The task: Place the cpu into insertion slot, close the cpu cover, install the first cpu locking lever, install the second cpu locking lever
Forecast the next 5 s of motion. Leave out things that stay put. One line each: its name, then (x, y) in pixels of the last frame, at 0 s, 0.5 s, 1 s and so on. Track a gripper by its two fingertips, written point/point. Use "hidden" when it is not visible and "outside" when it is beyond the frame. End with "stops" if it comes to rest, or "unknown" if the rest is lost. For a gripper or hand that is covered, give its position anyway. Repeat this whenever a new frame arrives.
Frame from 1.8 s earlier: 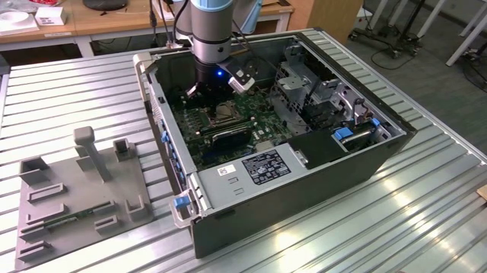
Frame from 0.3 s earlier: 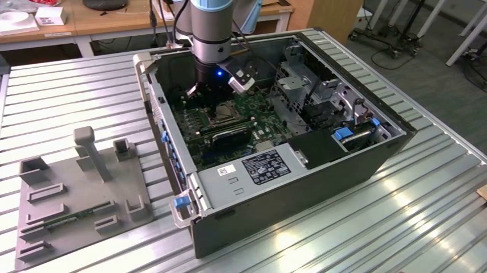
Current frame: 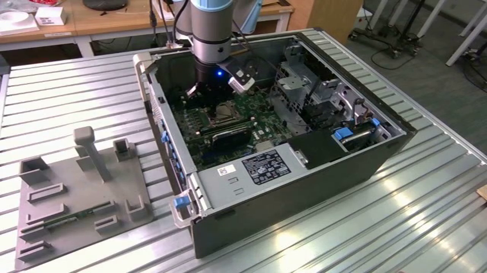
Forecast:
gripper: (213, 117)/(213, 117) (213, 117)/(213, 117) (213, 117)/(213, 117) (213, 116)/(213, 116) (213, 115)/(213, 115) (213, 113)/(213, 113) (213, 111)/(213, 111) (213, 109)/(213, 109) stops

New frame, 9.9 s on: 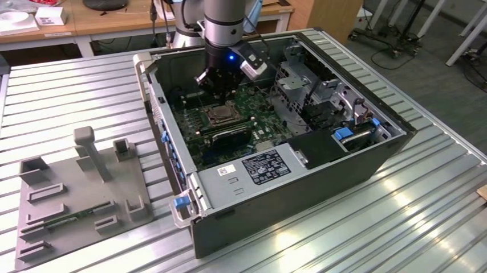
gripper: (222, 105)/(222, 105) (218, 106)/(218, 106) (216, 107)/(216, 107) (216, 106)/(216, 106) (216, 103)/(216, 103) (215, 103)/(214, 104) (209, 105)/(209, 105) (204, 106)/(204, 106) stops

